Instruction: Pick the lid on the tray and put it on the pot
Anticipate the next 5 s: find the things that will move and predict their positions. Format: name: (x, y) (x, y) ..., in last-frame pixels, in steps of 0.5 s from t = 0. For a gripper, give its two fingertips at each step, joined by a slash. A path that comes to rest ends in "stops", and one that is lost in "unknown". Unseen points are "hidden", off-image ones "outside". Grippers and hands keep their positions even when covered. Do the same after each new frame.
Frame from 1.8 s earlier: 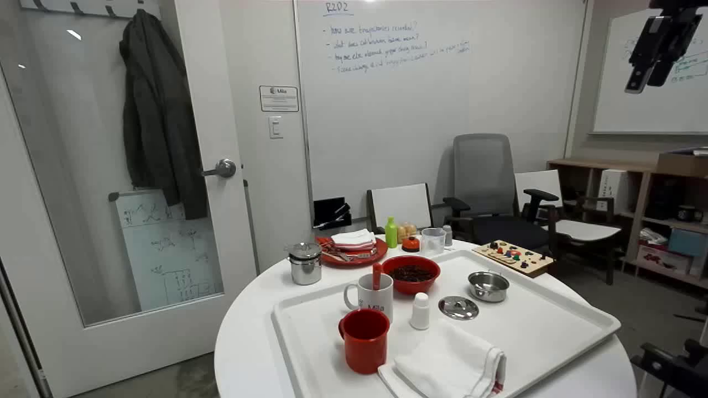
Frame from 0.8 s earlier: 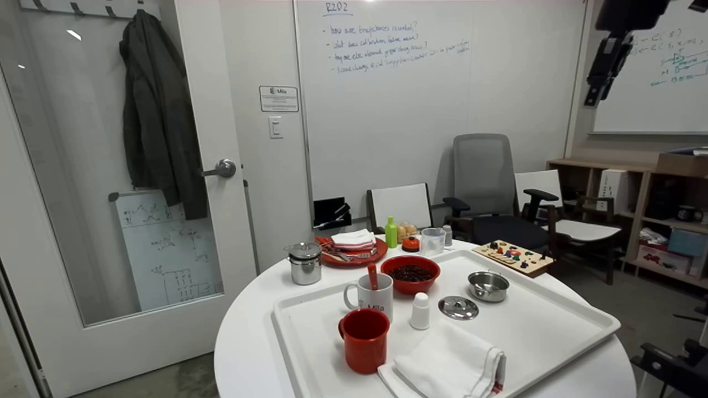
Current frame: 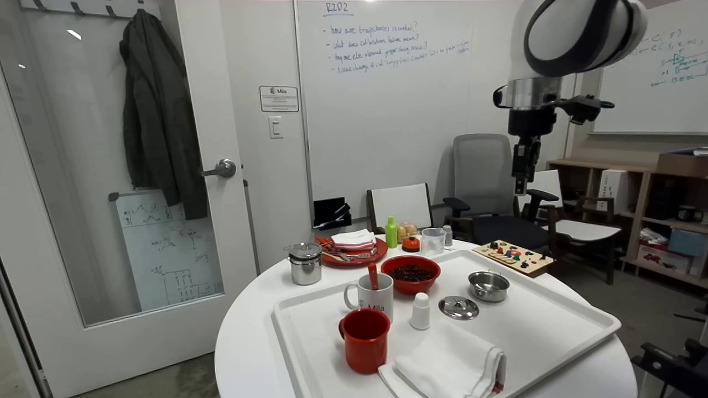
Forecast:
round steel lid: (458, 307) (458, 307) (458, 307) (458, 307) (458, 307) (458, 307) (458, 307) (458, 307) (458, 307) (458, 306) (450, 291)
gripper: (525, 182)/(518, 196) (513, 193)/(507, 207) (486, 211)/(483, 225) (463, 243)/(460, 259) (460, 268)/(457, 285) (462, 282)/(458, 298) (461, 290)/(457, 306) (460, 293)/(457, 308) (459, 300)/(458, 305) (459, 300)/(458, 304) (452, 290)/(451, 293)

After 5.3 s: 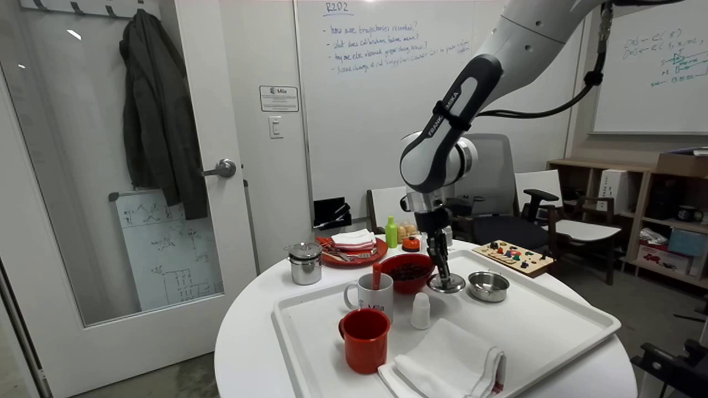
round steel lid: (446, 283) (450, 264) (469, 262) (486, 261) (488, 272) (489, 277) stops
gripper: (446, 276)/(445, 279) (450, 257)/(449, 260) (469, 255)/(468, 258) (488, 253)/(487, 256) (488, 266)/(486, 269) (492, 272)/(489, 275) stops

